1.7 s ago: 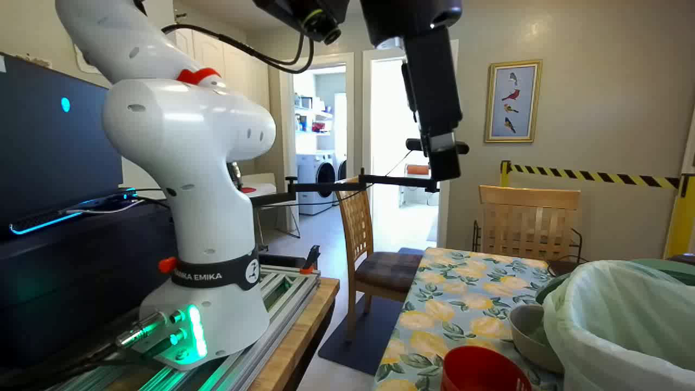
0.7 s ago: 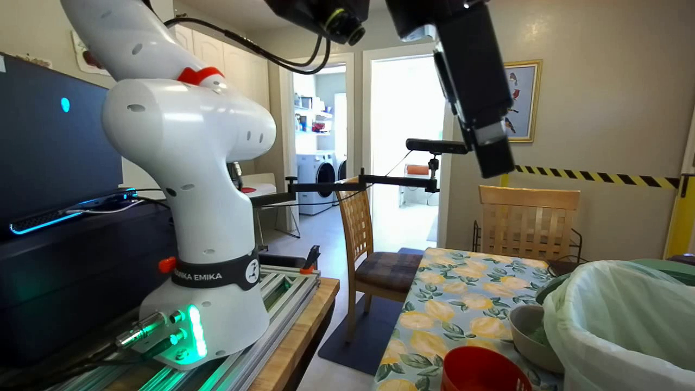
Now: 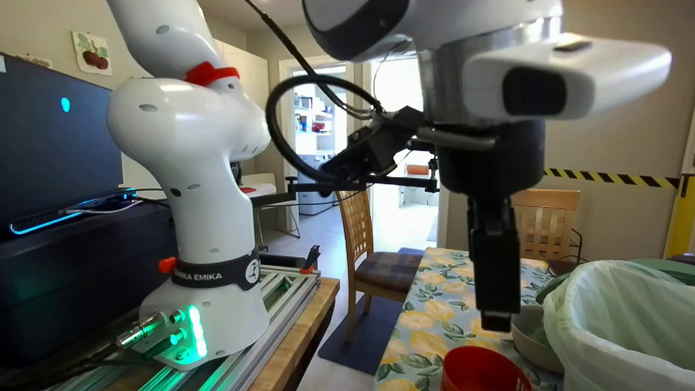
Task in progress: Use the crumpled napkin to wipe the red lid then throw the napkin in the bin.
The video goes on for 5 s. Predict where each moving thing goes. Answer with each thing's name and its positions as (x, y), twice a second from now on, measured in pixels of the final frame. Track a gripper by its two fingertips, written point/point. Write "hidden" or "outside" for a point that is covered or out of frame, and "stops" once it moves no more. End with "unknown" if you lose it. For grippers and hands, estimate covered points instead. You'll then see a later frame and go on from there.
gripper: (496, 327)/(489, 263) outside/(471, 326) outside/(478, 340) outside outside outside outside outside outside outside (480, 362)/(480, 360)

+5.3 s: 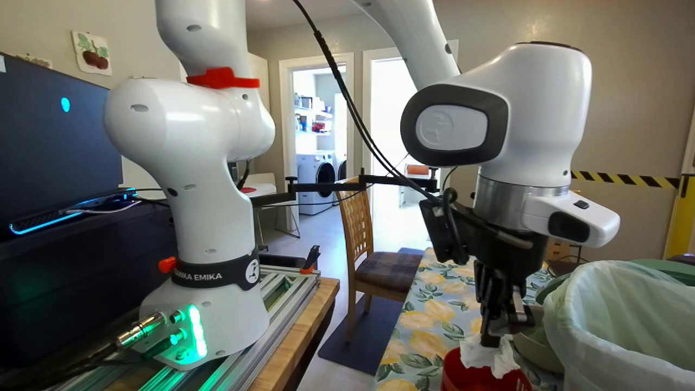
crumpled white napkin: (489, 355) (484, 376) (478, 387) (476, 387) (475, 385) (484, 384) (496, 384) (493, 388) (471, 382) (489, 380) (479, 382)
gripper: (489, 345)/(488, 344) (487, 367)/(486, 366) (481, 388)/(480, 387) outside (474, 387)/(474, 385) (476, 379)/(476, 378) (483, 385)/(482, 384) outside/(501, 390) (469, 382)/(468, 381) (487, 369)/(486, 368) (481, 387)/(480, 386)

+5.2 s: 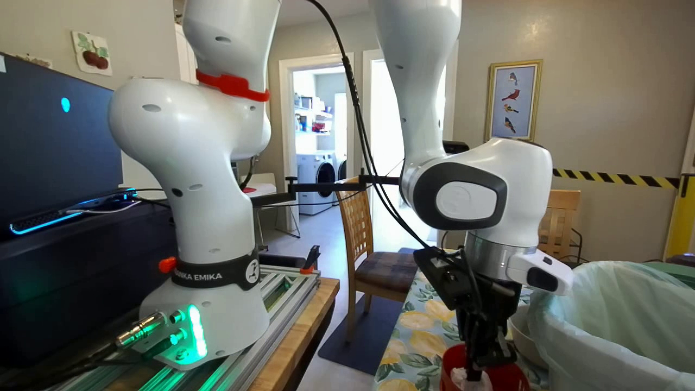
crumpled white napkin: (471, 383) (469, 383) (466, 382) (480, 383) (476, 386) (469, 375) (476, 339) (522, 293) (543, 240) (577, 206) (610, 204)
gripper: (473, 379)/(472, 377) (486, 385)/(485, 383) (468, 380)/(467, 379) (485, 378)/(484, 377) (477, 386)/(475, 384) (467, 372)/(466, 371) (475, 331)/(474, 331) (522, 287)/(521, 286) (538, 234)/(537, 233) (574, 191)/(573, 191) (598, 199)/(596, 198)

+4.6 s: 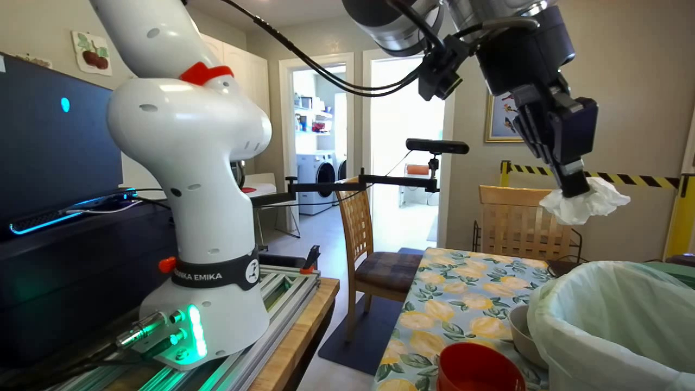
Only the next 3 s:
crumpled white napkin: (584, 201) (617, 205) (660, 225) (682, 254) hidden hidden hidden
gripper: (579, 193)/(578, 193) (608, 198)/(606, 197) (658, 215)/(656, 215) (688, 241)/(684, 239) outside/(669, 232) (626, 258)/(574, 223) (538, 260)/(517, 225)

